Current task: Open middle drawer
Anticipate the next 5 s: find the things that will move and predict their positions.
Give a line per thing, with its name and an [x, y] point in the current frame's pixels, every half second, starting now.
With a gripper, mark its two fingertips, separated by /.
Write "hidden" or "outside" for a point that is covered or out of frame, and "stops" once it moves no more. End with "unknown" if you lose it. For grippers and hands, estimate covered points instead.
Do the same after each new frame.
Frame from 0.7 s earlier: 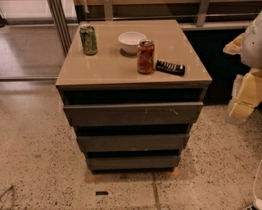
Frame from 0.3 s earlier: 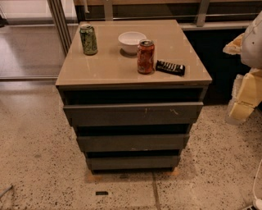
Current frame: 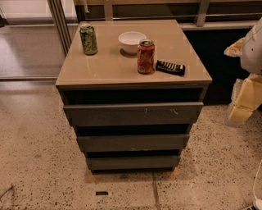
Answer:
robot gripper: [224, 53]/[231, 124] [216, 70]/[217, 137] [207, 86]/[208, 147] [199, 101]/[201, 156] [190, 116]/[194, 165] [182, 125]/[187, 172] [169, 137]/[175, 179] [168, 136]/[175, 179] [165, 135]/[172, 178] [161, 133]/[167, 176] [159, 131]/[164, 171]

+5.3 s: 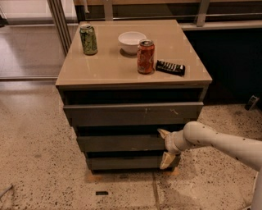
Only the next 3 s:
grey drawer: [133, 141] [133, 141] [133, 141] [133, 141] [133, 141] [133, 143] [133, 147]
robot gripper: [158, 130]/[162, 168] [155, 128]/[159, 166] [153, 128]/[156, 165] [152, 130]/[156, 166] [151, 131]/[155, 167] [154, 134]/[158, 171] [155, 139]/[161, 176]

